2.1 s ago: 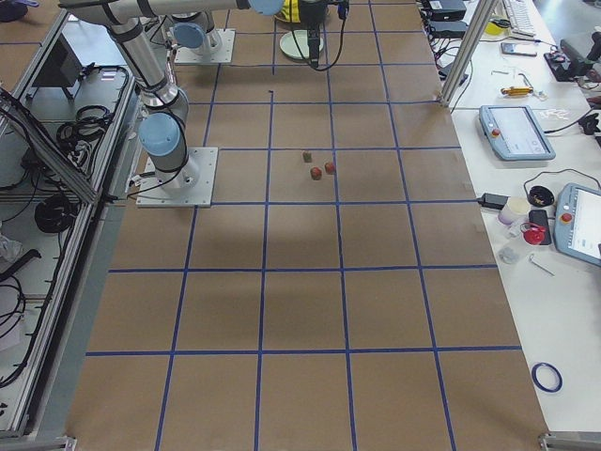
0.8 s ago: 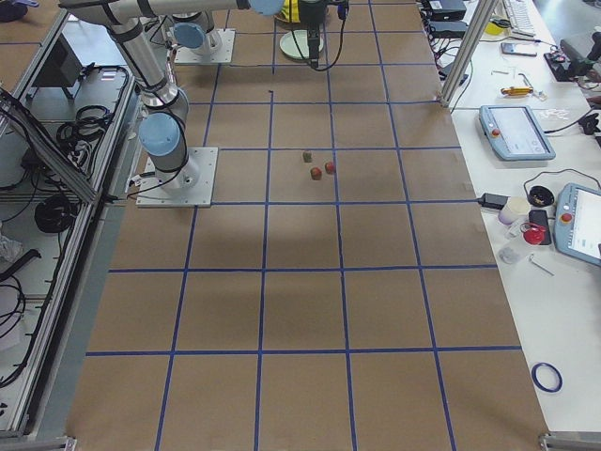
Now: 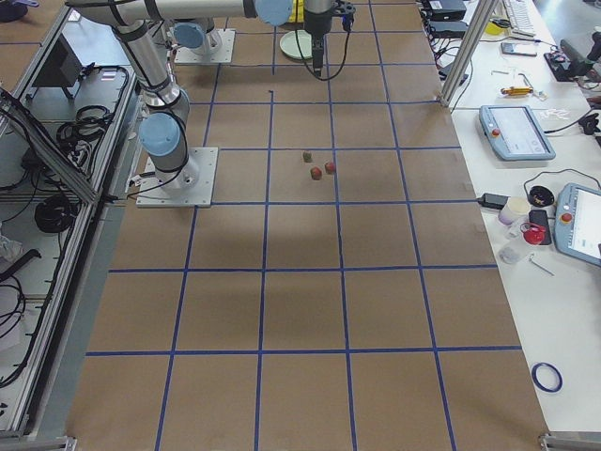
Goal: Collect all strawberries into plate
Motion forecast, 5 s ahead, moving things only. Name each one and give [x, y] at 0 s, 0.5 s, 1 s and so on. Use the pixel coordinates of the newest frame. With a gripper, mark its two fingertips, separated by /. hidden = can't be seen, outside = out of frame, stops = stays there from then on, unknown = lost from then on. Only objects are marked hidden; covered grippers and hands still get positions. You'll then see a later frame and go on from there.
dark greenish strawberry: [307, 157] [307, 157] [307, 157] [307, 157] [309, 154] [313, 145] [317, 137] [314, 121] [306, 101] hidden hidden
robot's right gripper: [316, 55]/[317, 74] [327, 91]/[325, 110] [323, 129]/[322, 148] [310, 143]/[309, 162] [309, 146]/[308, 164] [308, 152]/[308, 162] [316, 142]/[316, 149] [318, 107]/[317, 113] [305, 91]/[304, 97] [304, 88]/[303, 98] [311, 95]/[310, 110]

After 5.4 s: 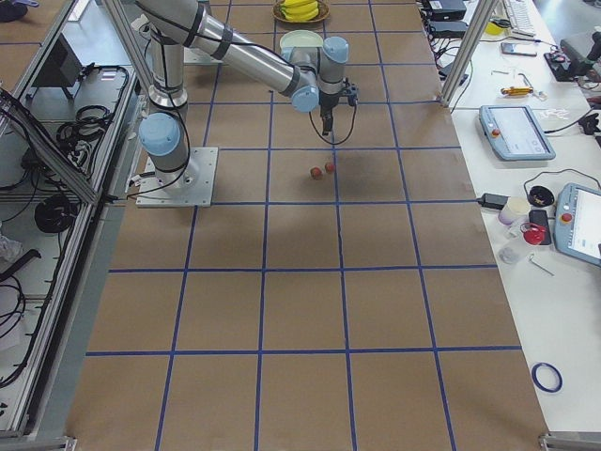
red strawberry: [330, 168] [330, 168] [330, 168] [331, 168] [330, 147] [329, 125] [324, 105] [313, 88] [308, 85] [307, 86] hidden
robot's right gripper: [323, 119]/[325, 136] [327, 142]/[332, 161] [326, 150]/[331, 169] [326, 157]/[330, 171] [328, 162]/[329, 168] [332, 140]/[333, 146] [324, 98]/[323, 103] [312, 82]/[311, 88] [306, 79]/[305, 86] [309, 75]/[308, 90] [321, 105]/[321, 121]

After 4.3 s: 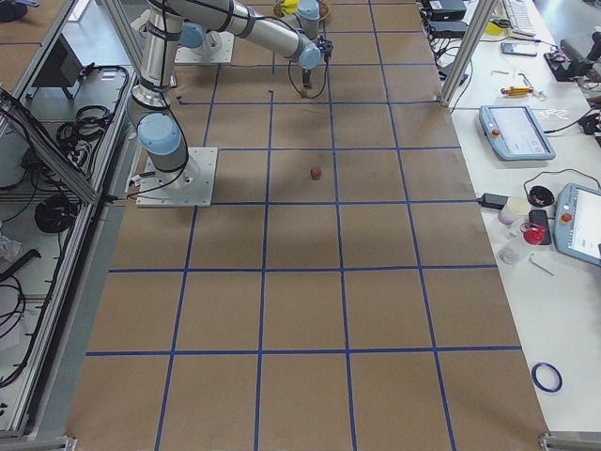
red strawberry: [316, 174] [316, 174] [316, 174] [316, 173] [319, 167] [321, 162] [320, 134] [316, 96] [313, 67] [311, 71] [308, 76]
robot's right gripper: [307, 74]/[305, 87] [318, 92]/[317, 107] [322, 131]/[324, 149] [313, 157]/[316, 177] [313, 165]/[315, 180] [319, 161]/[320, 168] [326, 117]/[326, 124] [317, 76]/[316, 82] [312, 63]/[311, 69] [308, 68]/[306, 78] [310, 61]/[307, 77]

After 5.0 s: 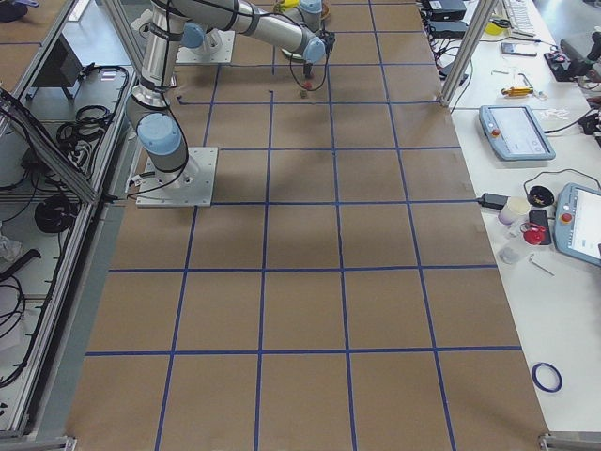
red strawberry: [308, 76] [308, 76] [308, 76] [308, 76] [308, 76] [308, 76] [308, 76] [308, 76] [309, 74] [311, 61] [311, 51]
robot's left gripper: outside/[314, 0] outside/[314, 1] outside/[312, 8] [312, 4]/[311, 15] [312, 22]/[310, 33] [307, 47]/[305, 59] [309, 65]/[308, 75] [309, 69]/[309, 78] [308, 74]/[308, 78] [314, 63]/[314, 68] [312, 46]/[312, 50]
robot's right gripper: [310, 61]/[308, 77] [318, 70]/[316, 87] [321, 78]/[319, 97] [325, 64]/[324, 83] [323, 66]/[321, 83] [321, 67]/[320, 84] [320, 67]/[319, 84] [320, 67]/[319, 84] [320, 68]/[319, 84] [321, 68]/[320, 84] [325, 60]/[325, 78]

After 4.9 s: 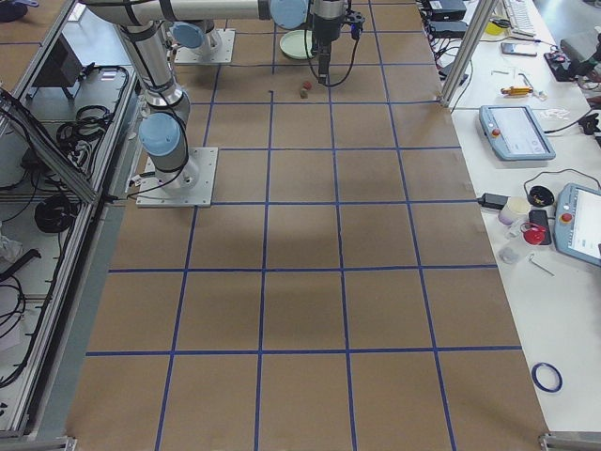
red strawberry: [307, 86] [307, 86] [307, 86] [307, 86] [307, 86] [307, 86] [308, 84] [309, 81] [310, 78] [305, 66] [301, 52]
red strawberry: [314, 52] [304, 50] [298, 49] stops
robot's left gripper: [313, 49]/[313, 54] [304, 45]/[303, 49] [297, 46]/[296, 51] [306, 38]/[304, 51] [314, 56]/[315, 68] [310, 73]/[311, 86] [305, 76]/[305, 88] [304, 80]/[304, 88] [309, 73]/[309, 78] [307, 47]/[306, 52] [298, 39]/[296, 43]
robot's right gripper: [324, 64]/[323, 81] [325, 52]/[325, 71] stops

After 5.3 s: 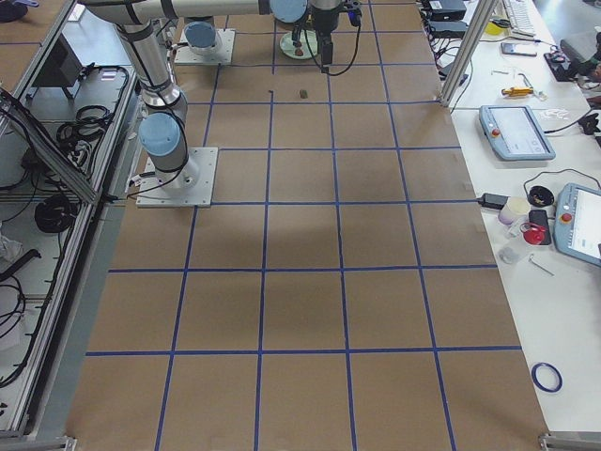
dark greenish strawberry: [303, 94] [303, 94] [303, 94] [303, 94] [304, 93] [304, 93] [305, 71] [306, 49] [300, 42] [296, 39] [296, 39]
robot's left gripper: [296, 41]/[294, 45] [307, 35]/[304, 48] [309, 53]/[308, 66] [306, 78]/[307, 91] [303, 87]/[304, 99] [305, 90]/[305, 96] [310, 72]/[310, 78] [306, 47]/[305, 53] [299, 35]/[298, 40] [300, 31]/[299, 39] [318, 16]/[317, 27]

